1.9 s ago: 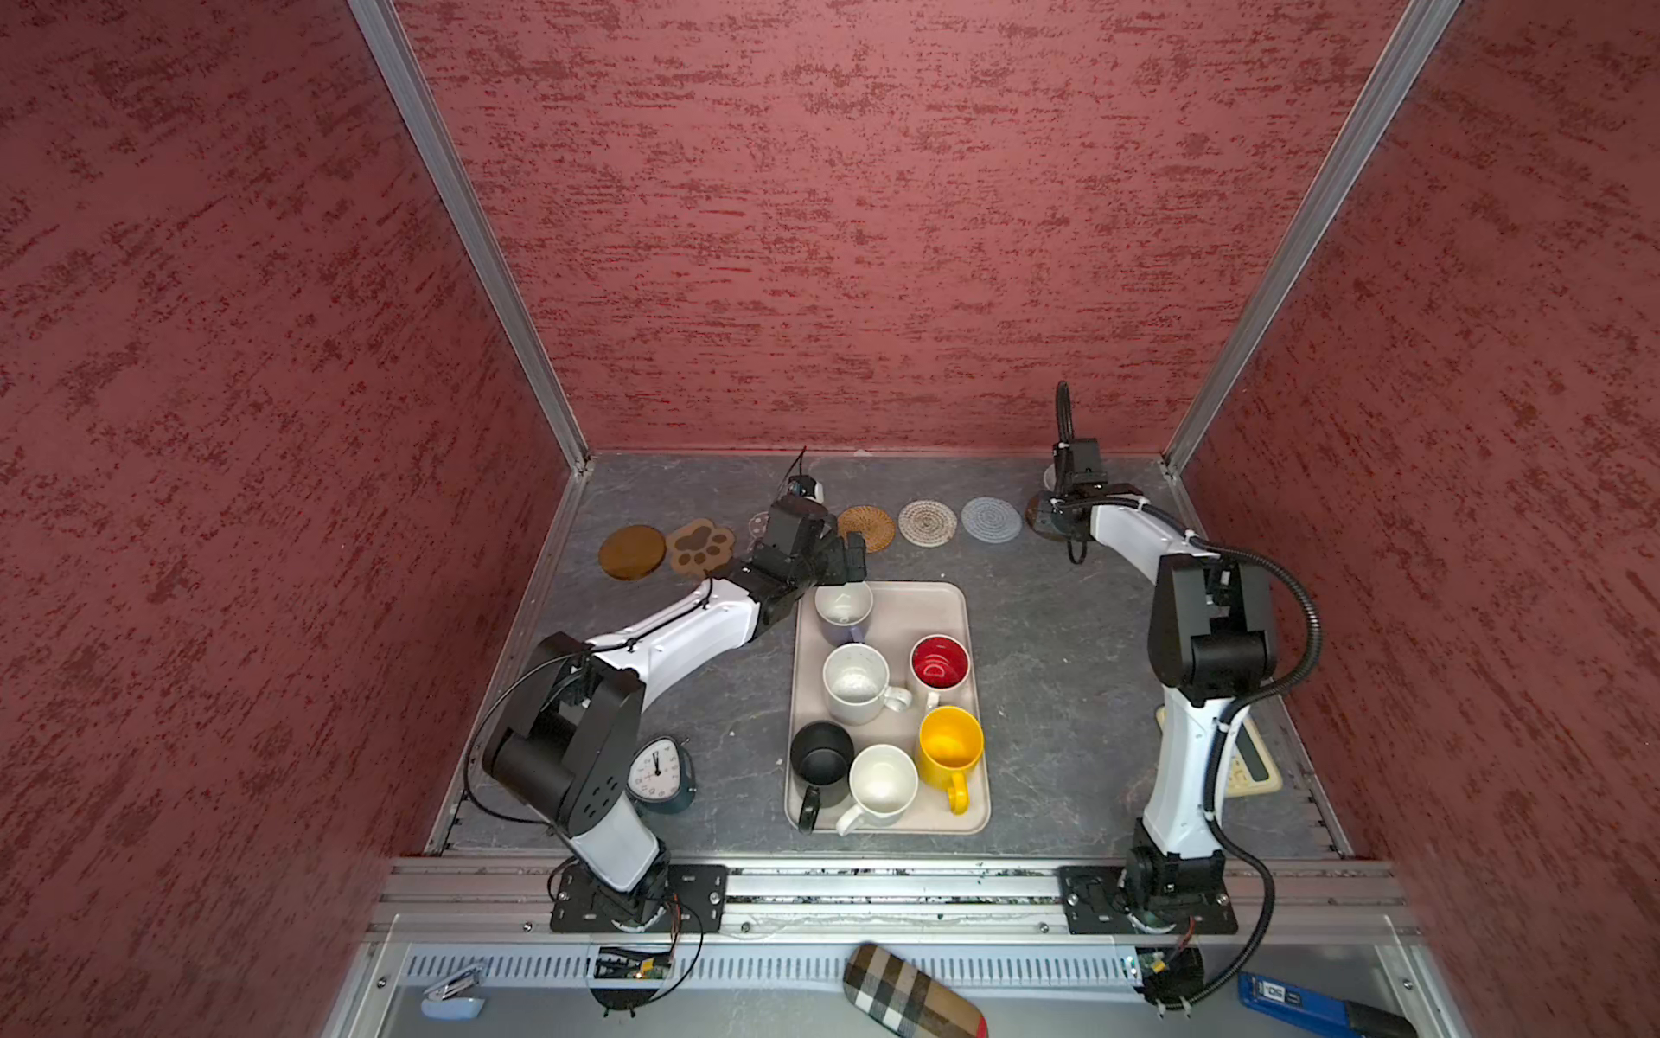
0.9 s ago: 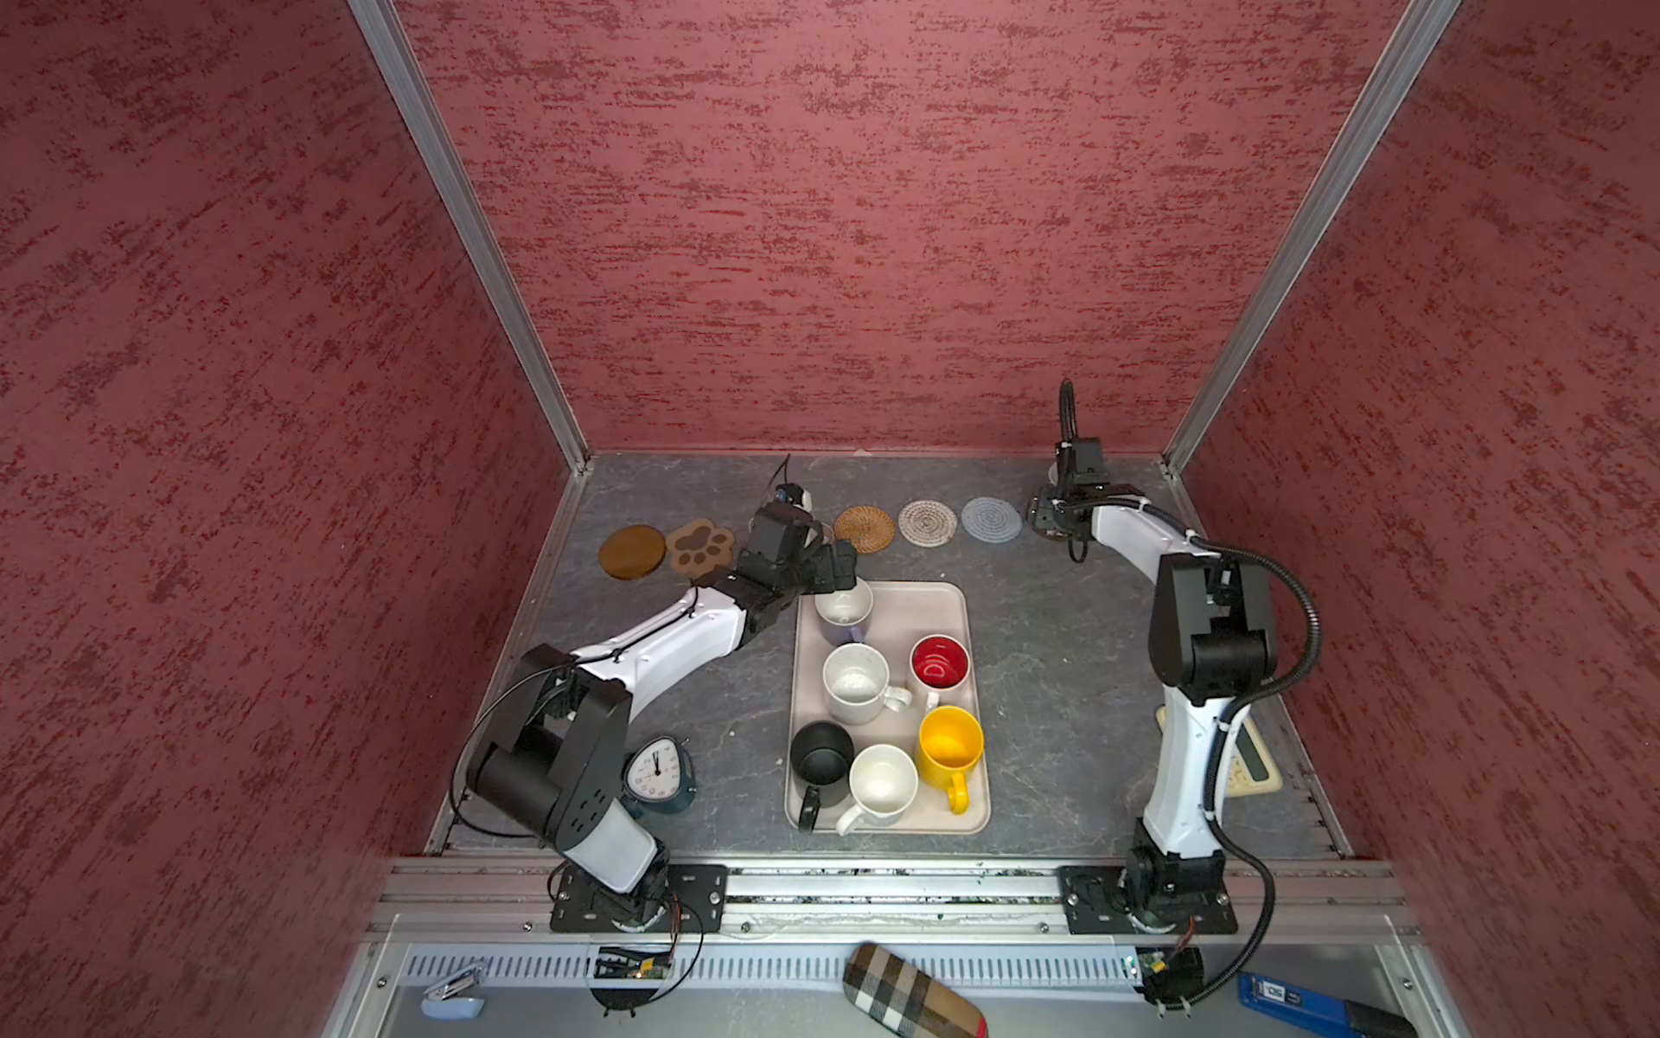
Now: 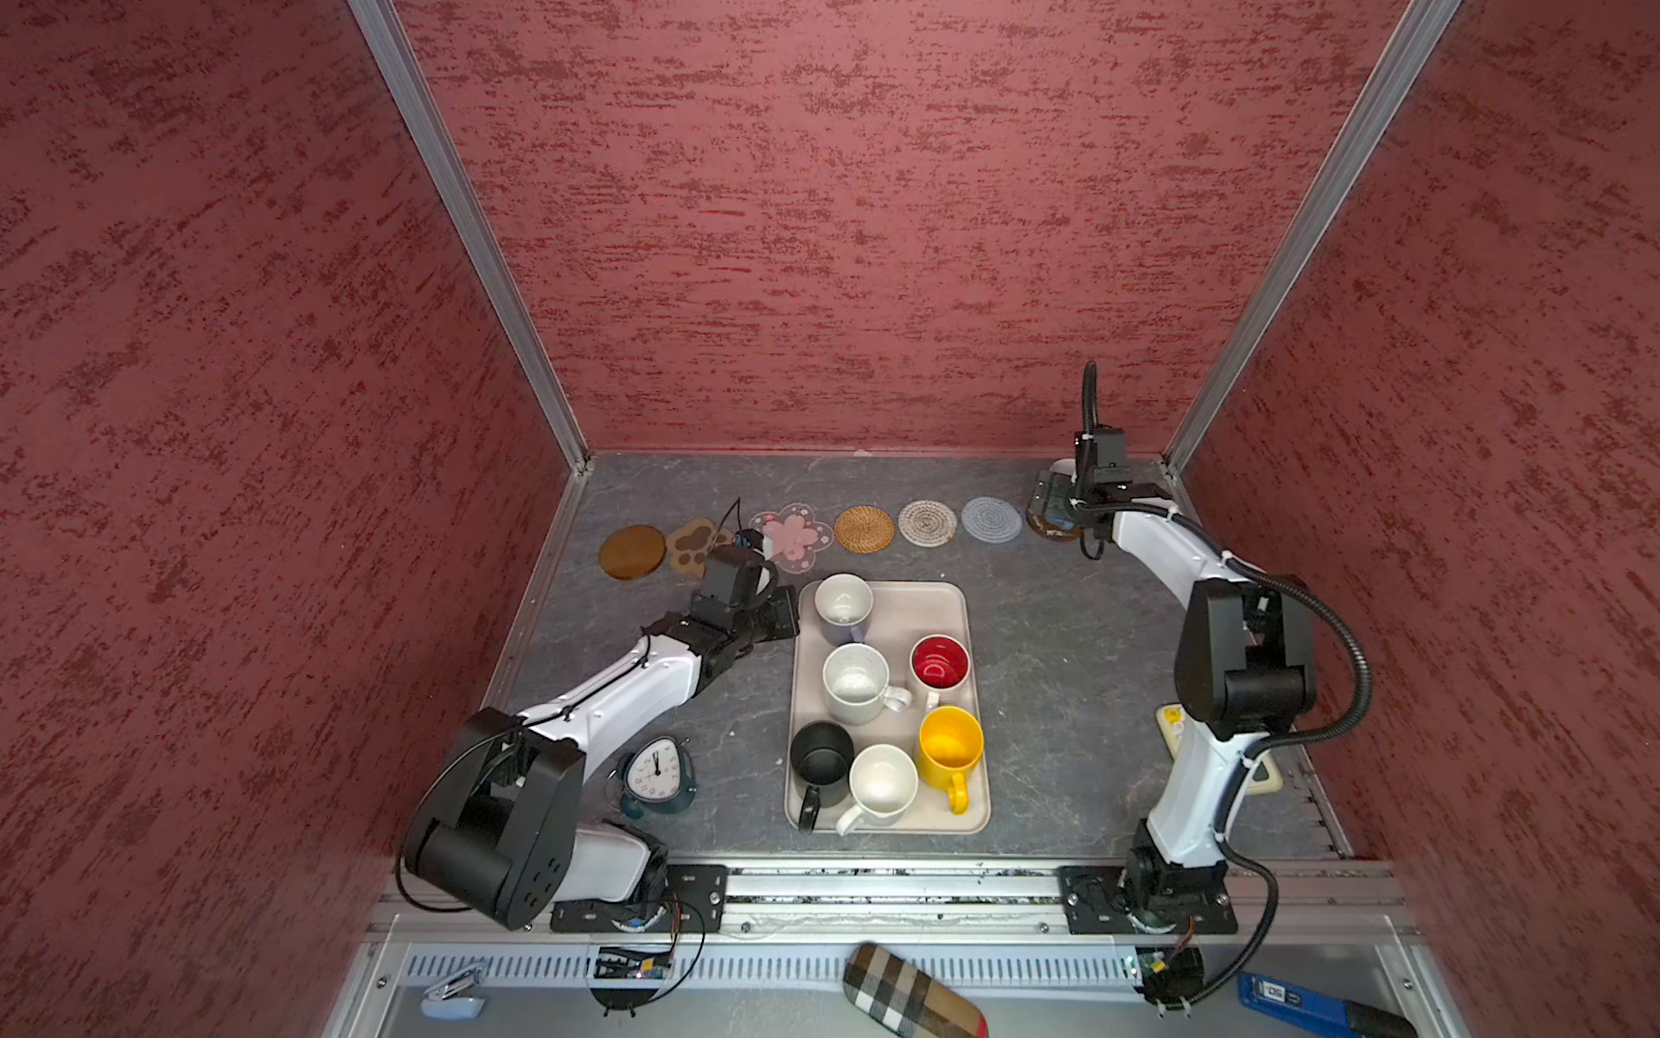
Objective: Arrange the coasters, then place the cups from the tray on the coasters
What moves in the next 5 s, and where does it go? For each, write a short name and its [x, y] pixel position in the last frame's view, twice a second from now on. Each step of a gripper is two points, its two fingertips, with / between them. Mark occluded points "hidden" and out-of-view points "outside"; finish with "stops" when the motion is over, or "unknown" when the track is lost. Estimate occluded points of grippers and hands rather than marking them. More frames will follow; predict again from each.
lavender mug with white interior: [843, 612] [845, 611] [853, 602] [864, 594] [869, 592] [870, 592] [871, 592] hidden hidden [871, 592] [866, 592]
robot's left gripper: [794, 605]/[795, 605] [816, 631]/[816, 631] [832, 633]/[833, 633] [838, 618]/[839, 617] [836, 599]/[838, 599] [818, 575]/[848, 574] [836, 593]/[872, 596] [853, 612]/[889, 615] [852, 618]/[885, 622] [831, 603]/[894, 607] [754, 623]/[816, 612]
robot's right gripper: [1046, 493]/[1102, 505] [1055, 488]/[1114, 503] [1051, 489]/[1109, 504] [1049, 488]/[1107, 504] [1047, 482]/[1106, 498] [1037, 494]/[1095, 510] [1036, 504]/[1092, 526] [1033, 500]/[1087, 523] [1031, 500]/[1084, 522] [971, 523]/[1021, 535] [879, 572]/[929, 569]

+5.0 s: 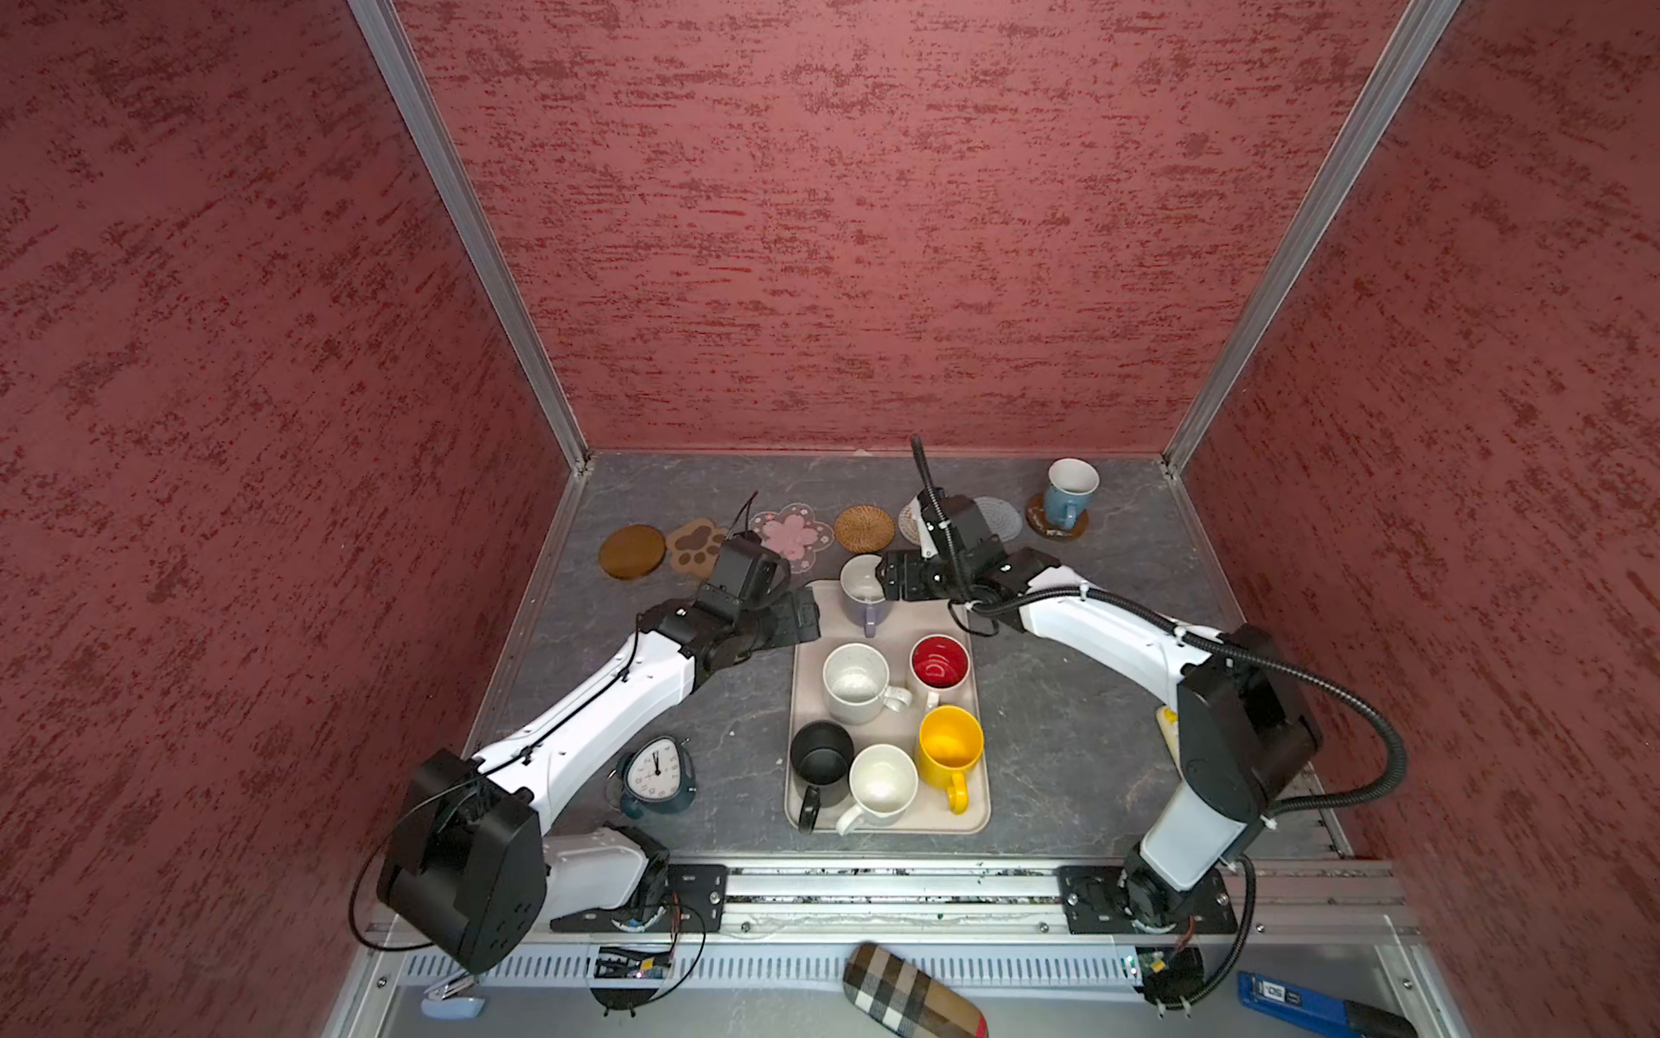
lavender mug with white interior: [866, 592] [866, 592] [867, 592] [870, 592] [874, 592] [911, 553] [969, 513] [999, 495] stops
robot's left gripper: [754, 623]/[816, 612] [737, 643]/[796, 628] [742, 646]/[799, 631] [742, 645]/[799, 629] [745, 642]/[801, 627] [750, 627]/[807, 612] [765, 612]/[821, 596] [782, 582]/[836, 567] stops
robot's right gripper: [879, 572]/[929, 569] [859, 606]/[903, 603] [863, 614]/[892, 612] [876, 620]/[890, 618] [880, 619]/[889, 618] [905, 590]/[914, 590] [973, 546]/[982, 547] [1002, 519]/[1011, 520] stops

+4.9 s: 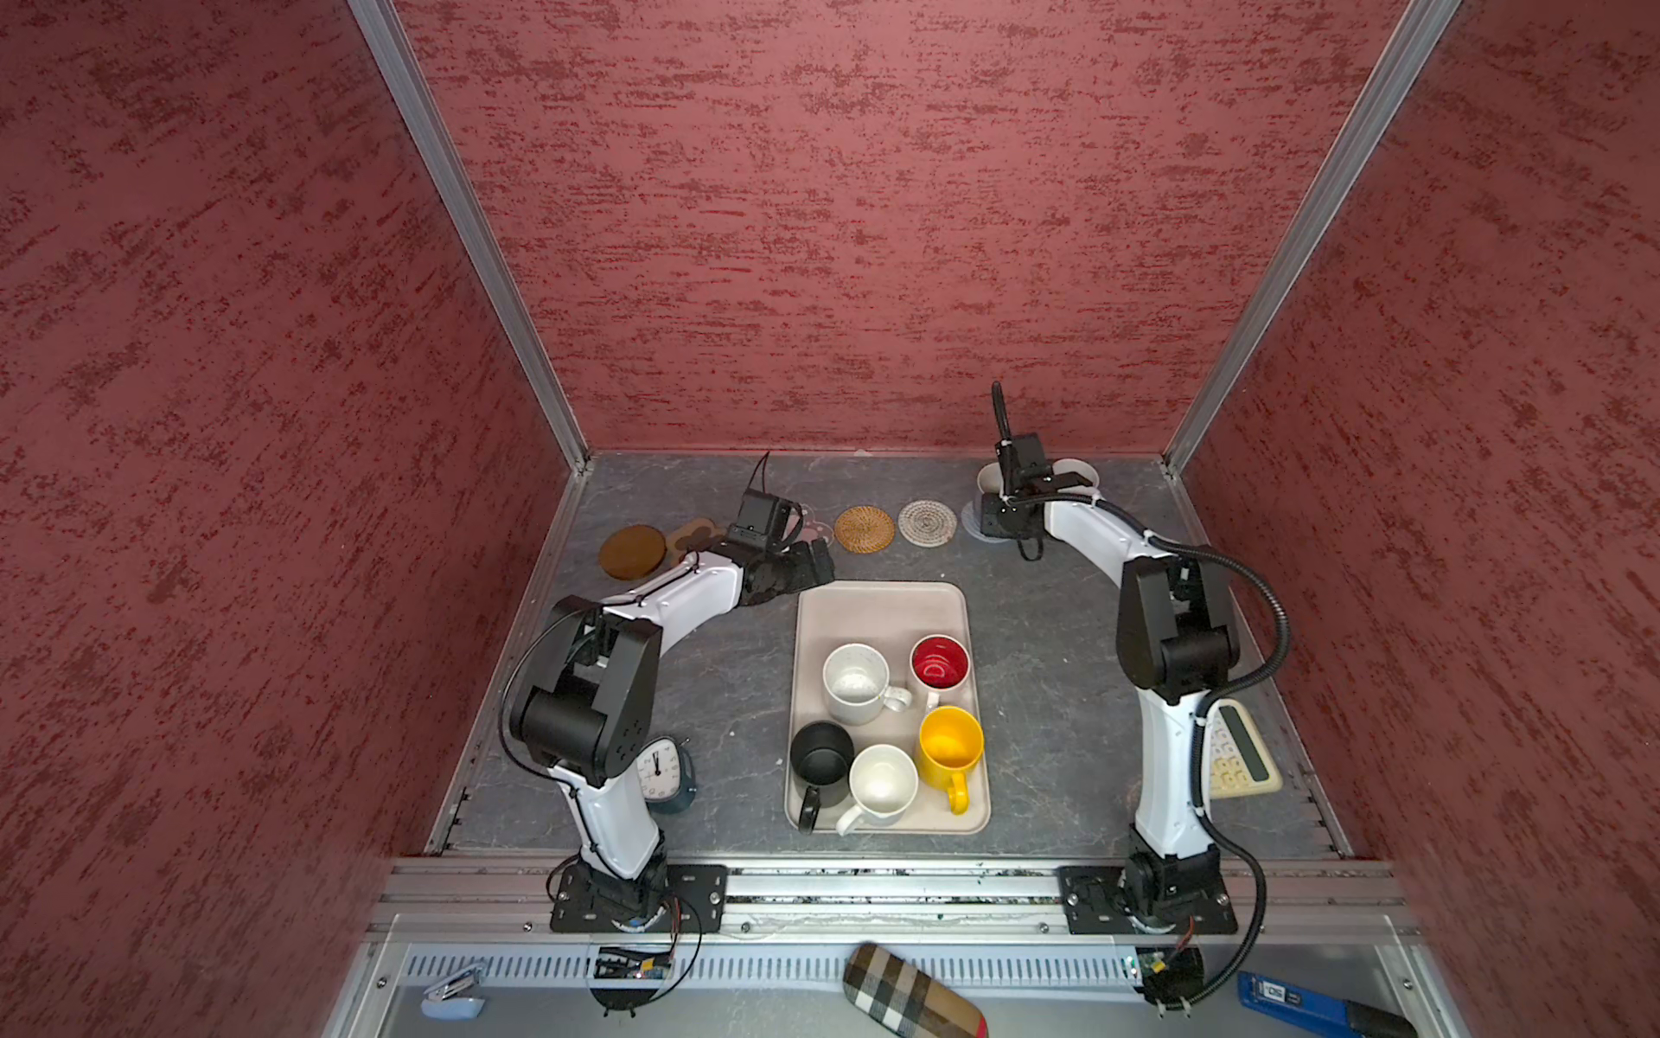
beige rectangular tray: [887, 706] [887, 706] [887, 706] [887, 706] [887, 706] [887, 706] [887, 706] [896, 696] [905, 685] [913, 672] [913, 672]
white speckled mug: [861, 682] [861, 682] [861, 682] [861, 682] [861, 682] [861, 682] [861, 682] [870, 672] [879, 661] [887, 649] [884, 649]
black mug: [820, 766] [820, 766] [820, 766] [820, 766] [820, 766] [820, 766] [820, 766] [830, 753] [840, 739] [848, 724] [848, 724]
plain white mug: [882, 784] [882, 784] [882, 784] [882, 784] [882, 784] [882, 784] [882, 784] [890, 772] [899, 759] [908, 745] [908, 745]
yellow mug: [949, 753] [949, 753] [949, 753] [949, 753] [949, 753] [949, 753] [949, 753] [958, 741] [966, 729] [973, 716] [973, 716]
robot's left gripper: [779, 583]/[831, 567] [776, 590]/[829, 575] [769, 591]/[820, 577] [780, 640]/[806, 635] [789, 669]/[807, 667] [797, 676]/[804, 675] [799, 676]/[801, 676] [800, 676]/[802, 676] [818, 655]/[820, 654] [828, 643]/[830, 642] [823, 639]/[850, 634]
robot's right gripper: [1000, 521]/[1008, 522] [991, 520]/[1021, 522] [993, 513]/[1038, 517] [989, 573]/[1025, 578] [962, 638]/[992, 640] [961, 648]/[978, 650] [963, 647]/[967, 647] [964, 647]/[967, 647] [978, 629]/[980, 629] [986, 621]/[988, 621] [969, 623]/[992, 624]

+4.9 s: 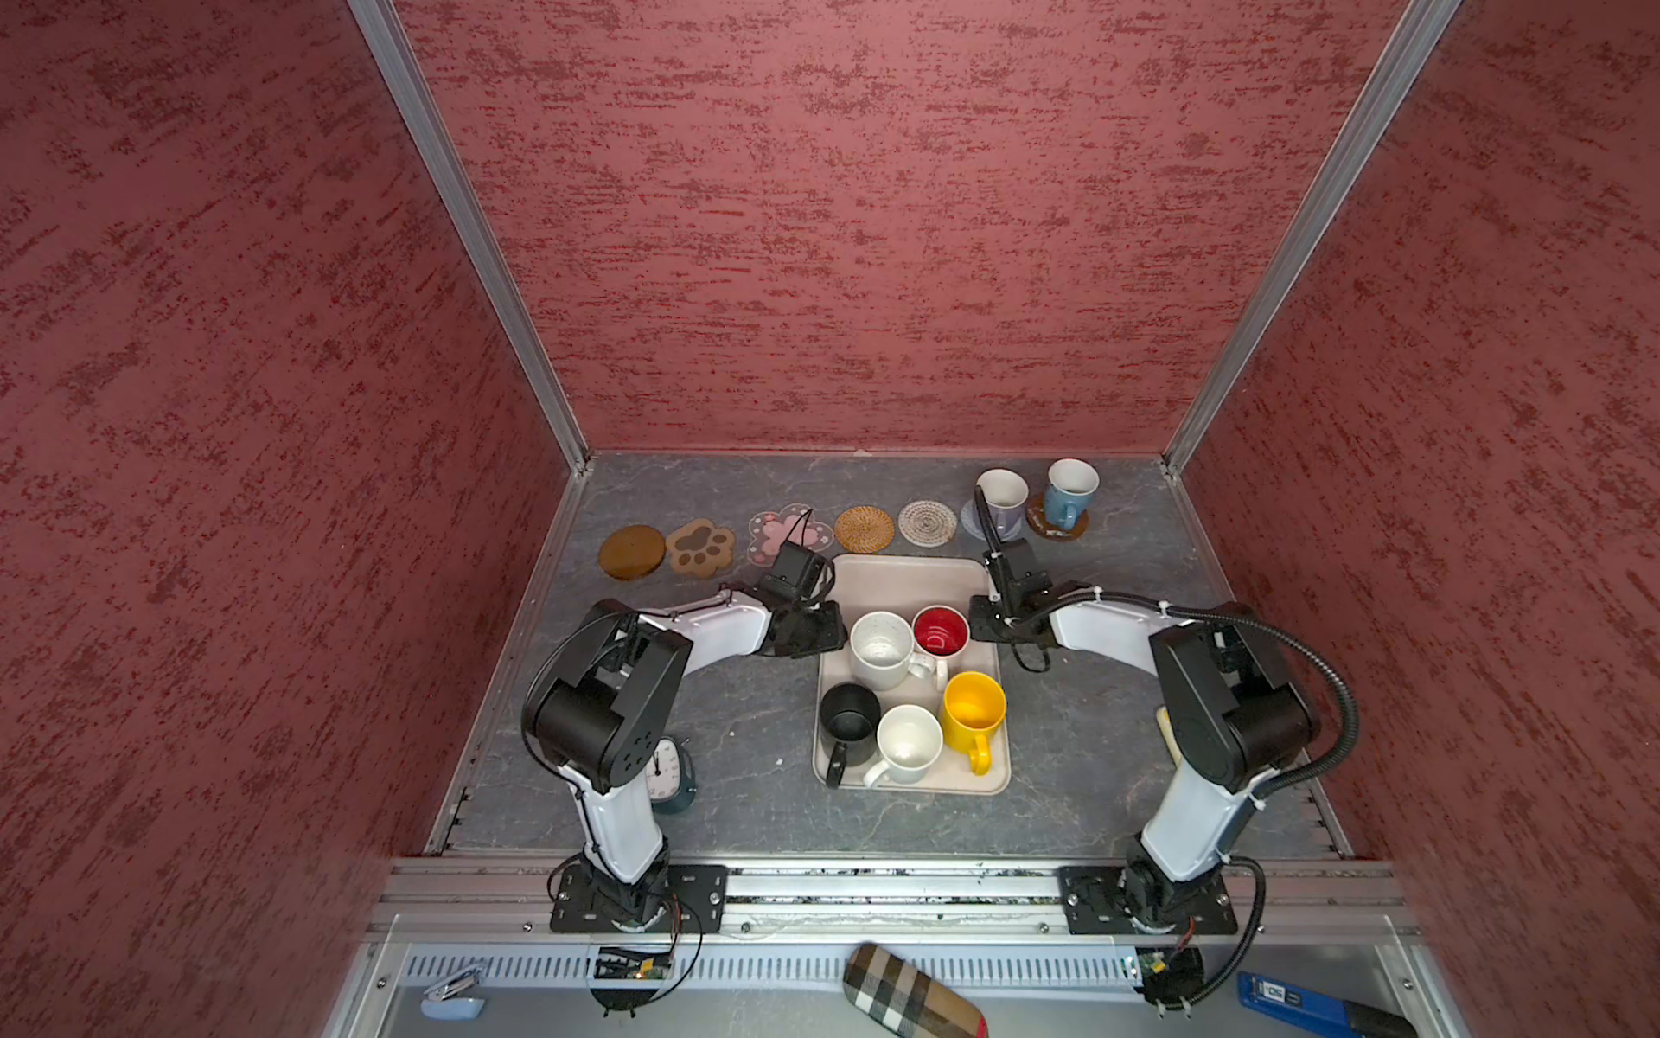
robot's left gripper: [825, 641]/[847, 637] [807, 619]/[850, 612] [797, 621]/[846, 617] [791, 629]/[841, 625] stops
robot's right gripper: [972, 624]/[991, 625] [973, 620]/[1002, 621] [978, 604]/[1019, 606] [950, 633]/[998, 630] [937, 655]/[983, 650] [936, 660]/[982, 655] [939, 639]/[986, 634] [941, 659]/[984, 654] [935, 670]/[978, 664] [940, 667]/[976, 662] [946, 661]/[972, 657]

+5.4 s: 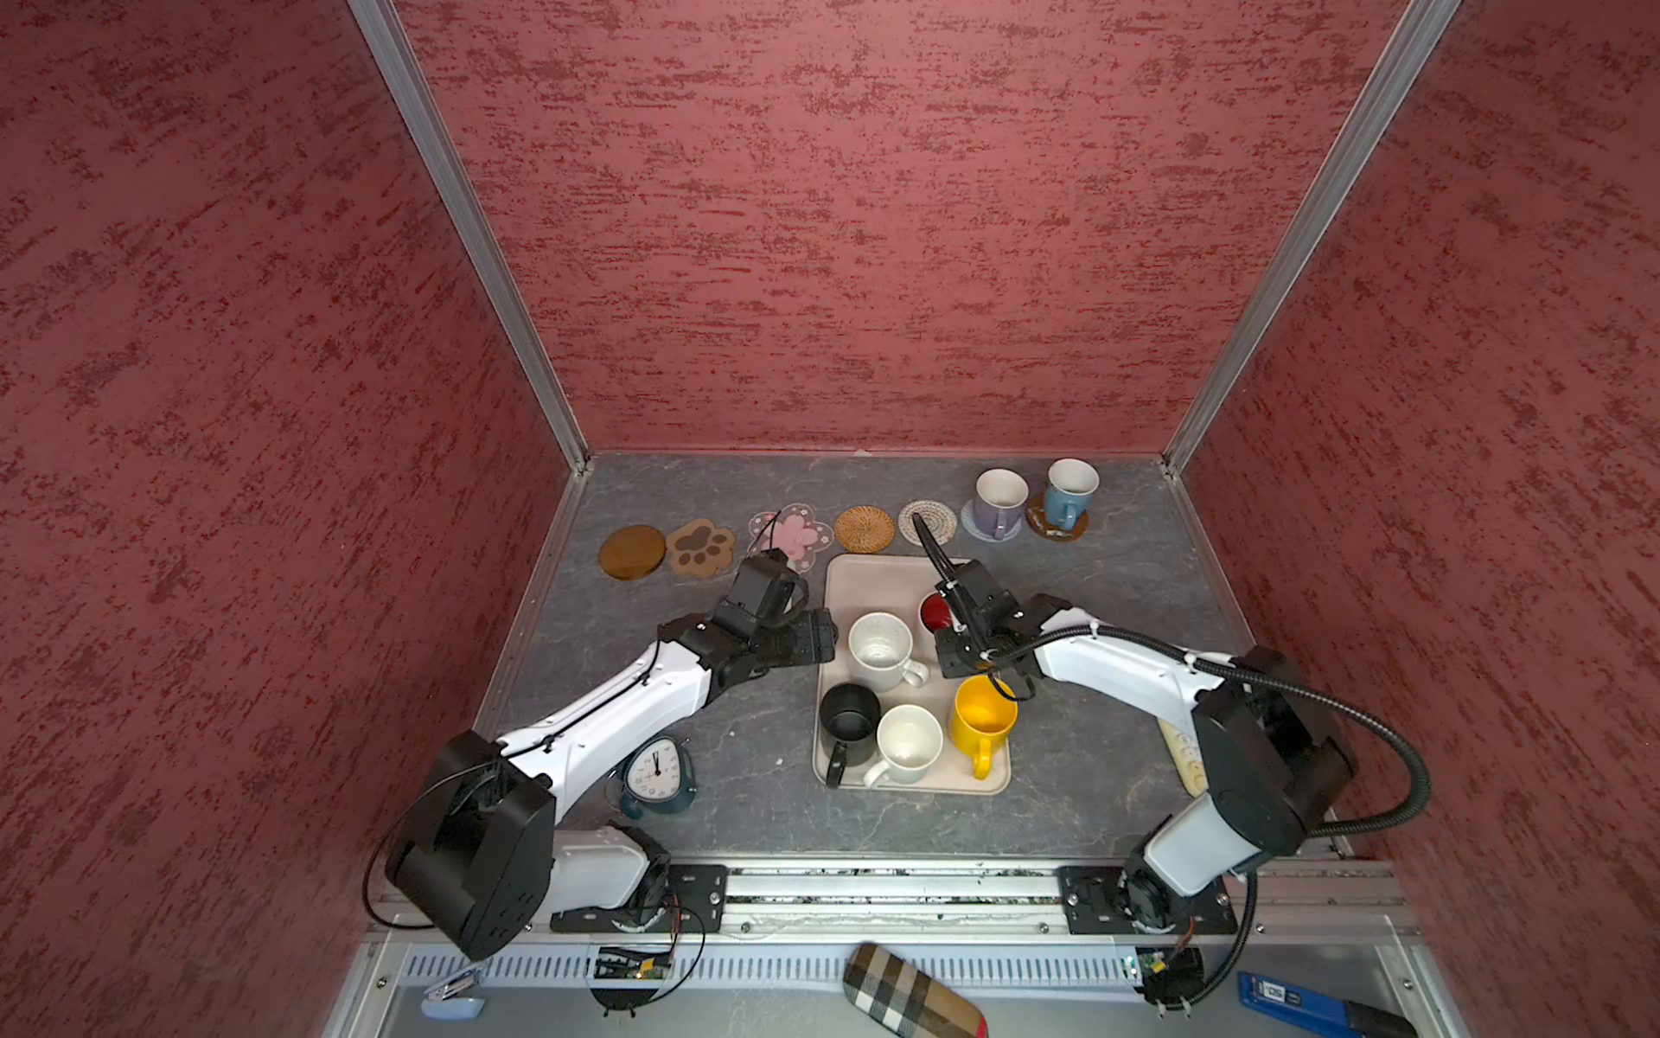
white mug with red interior: [944, 623] [944, 614] [944, 604] [940, 549] [937, 513] stops
robot's left gripper: [784, 639]/[836, 634] [780, 638]/[832, 632] [774, 635]/[827, 629] [771, 614]/[832, 608] [776, 594]/[834, 586] [781, 586]/[836, 576] [781, 586]/[835, 575] [781, 586]/[835, 575] [782, 588]/[835, 577] [782, 588]/[835, 578] [807, 604]/[817, 603]
robot's right gripper: [943, 656]/[965, 652] [951, 655]/[960, 653] [951, 642]/[961, 640] [945, 578]/[955, 576] [945, 538]/[954, 537] [936, 525]/[945, 524] [942, 528]/[951, 527] [941, 528]/[950, 528] [938, 530]/[948, 530] [925, 525]/[956, 523] [928, 515]/[971, 513]

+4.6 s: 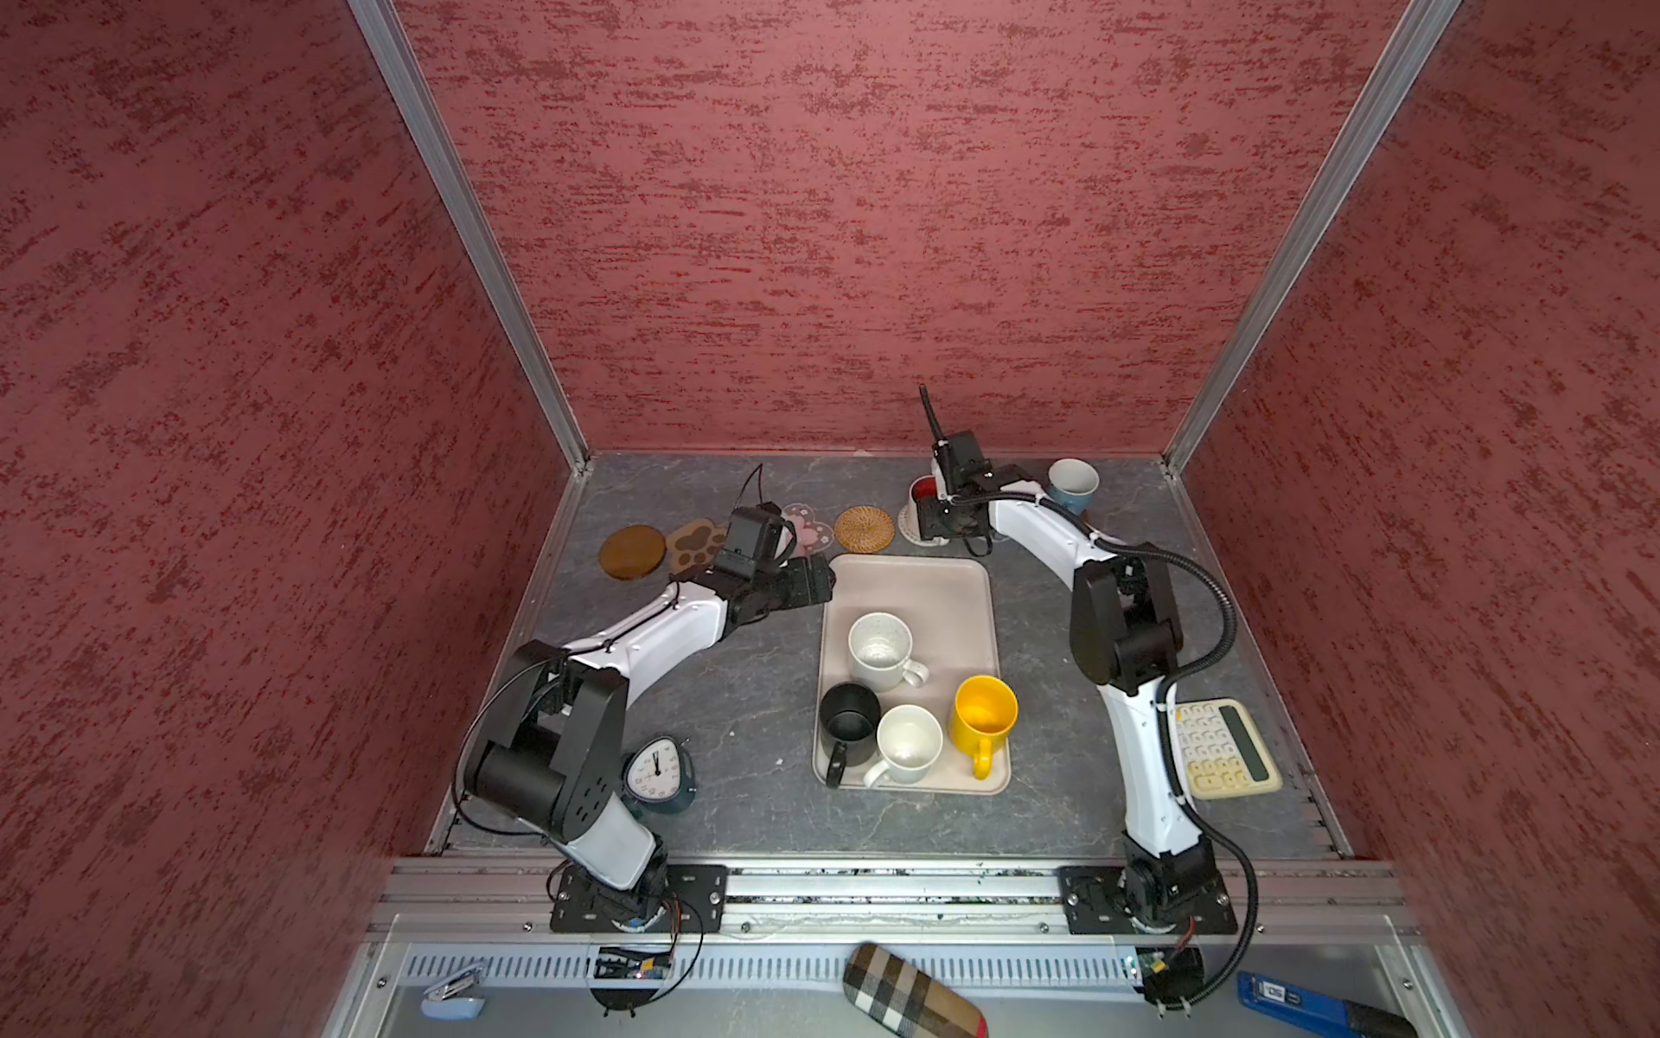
white speckled mug: [884, 649] [884, 649] [884, 649] [884, 649] [898, 641] [916, 630] [928, 622] [925, 619] [921, 614] stops
robot's left gripper: [783, 588]/[833, 578] [810, 614]/[817, 614] [830, 666]/[831, 666] [842, 681]/[843, 681] [859, 674]/[860, 674] [879, 656]/[880, 656] [901, 625]/[901, 625] [904, 602]/[913, 601] [855, 586]/[881, 583] [851, 619]/[878, 621] [876, 614]/[903, 622]
robot's right gripper: [924, 525]/[958, 522] [929, 511]/[974, 508] [941, 525]/[989, 524] [948, 538]/[997, 537] [950, 546]/[998, 546] [954, 560]/[1002, 562] [965, 581]/[1015, 584] [976, 626]/[1025, 628] [935, 645]/[982, 643] [907, 638]/[952, 635] [920, 635]/[967, 630]

